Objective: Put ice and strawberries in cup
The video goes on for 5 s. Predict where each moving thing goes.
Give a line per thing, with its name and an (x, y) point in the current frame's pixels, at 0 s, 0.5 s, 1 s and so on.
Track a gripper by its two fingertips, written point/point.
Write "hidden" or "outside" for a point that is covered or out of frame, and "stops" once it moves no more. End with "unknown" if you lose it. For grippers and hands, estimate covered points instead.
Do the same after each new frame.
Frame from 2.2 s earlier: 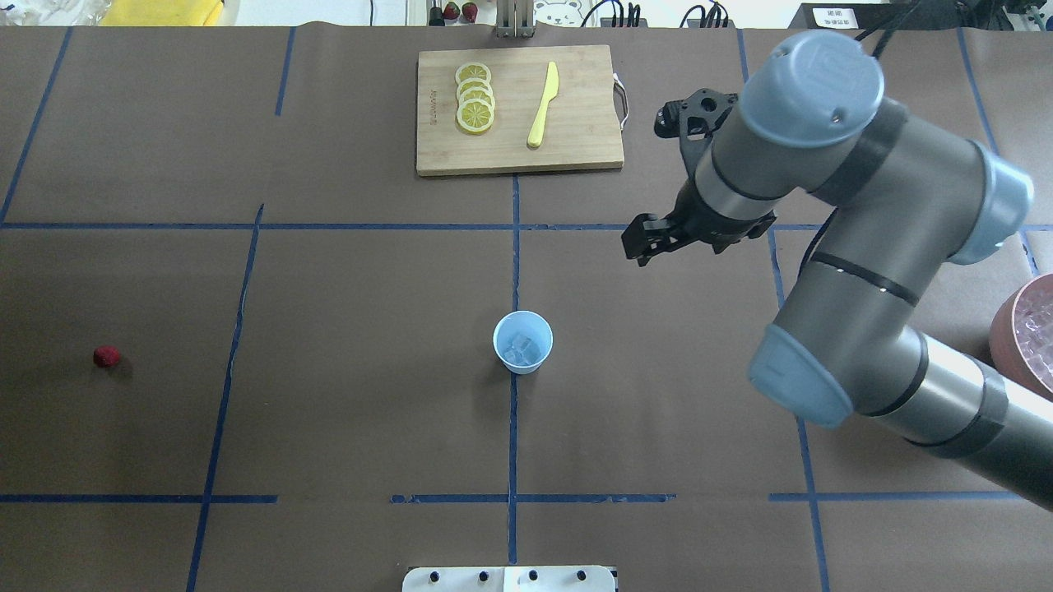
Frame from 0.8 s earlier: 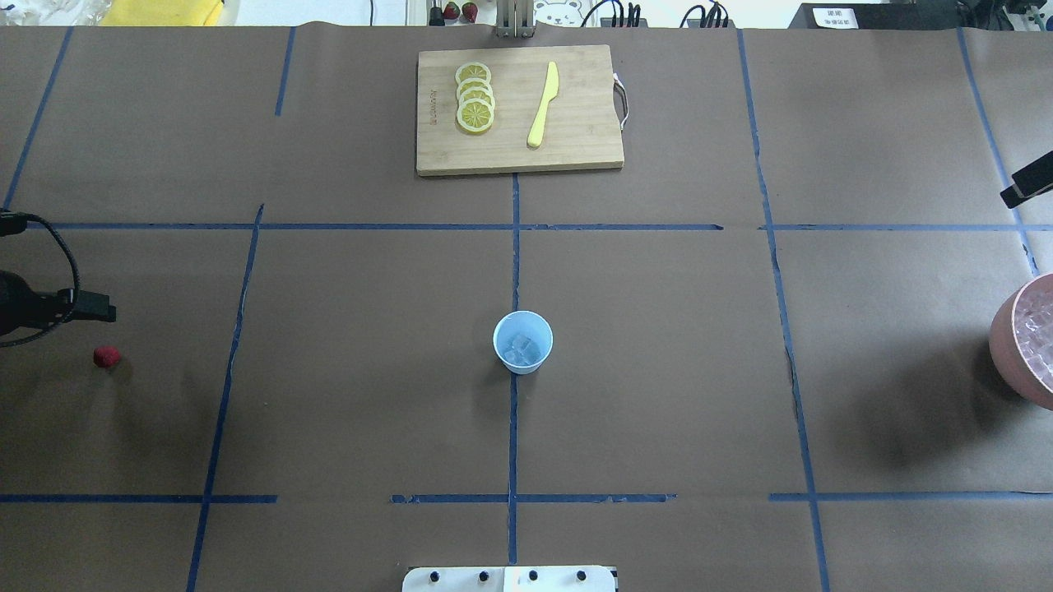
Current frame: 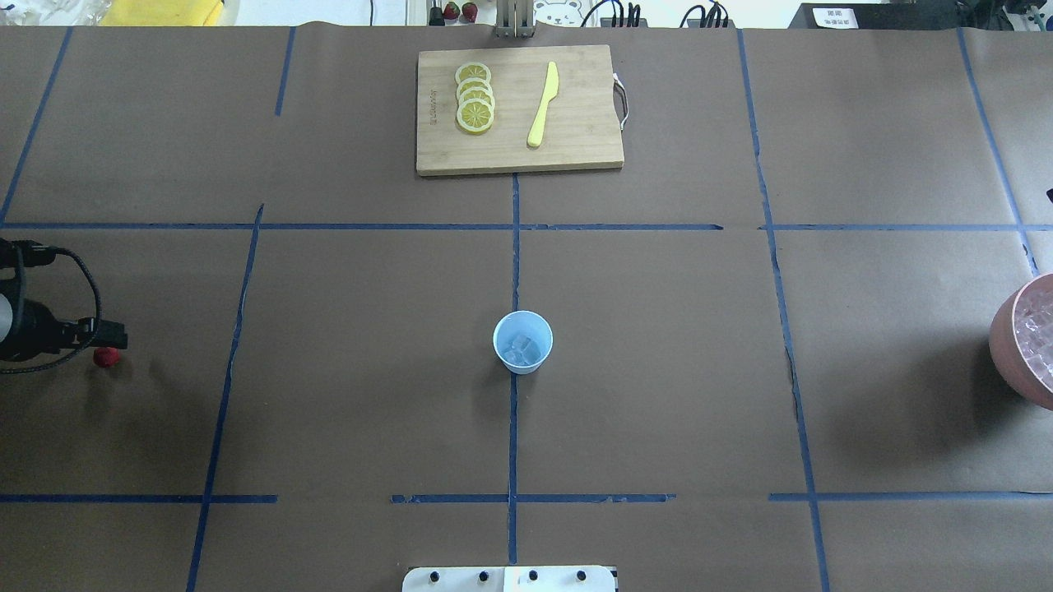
red strawberry: (107, 357) (107, 357) (107, 357) (106, 357) (127, 338) (201, 319) (349, 319) (418, 322) (507, 325) (523, 341) (528, 348)
left gripper: (123, 345)/(69, 350) (121, 350)/(79, 353) (119, 355)/(89, 356) (117, 356)/(93, 357) (139, 336)/(114, 337) (215, 316)/(189, 318) (362, 315)/(336, 321) (431, 317)/(405, 324) (520, 320)/(495, 328) (538, 332)/(503, 340) (549, 324)/(494, 339)

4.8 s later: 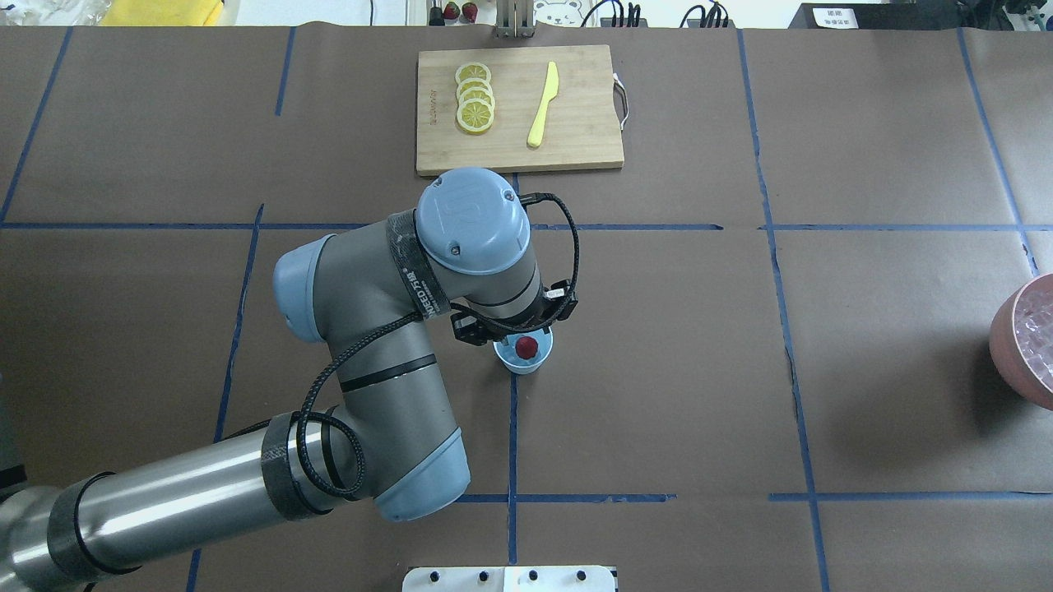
left gripper: (546, 331)/(498, 342) (555, 311)/(485, 333) (515, 279)/(438, 300) (383, 237)/(302, 247) (213, 191)/(127, 186) outside outside outside outside outside outside

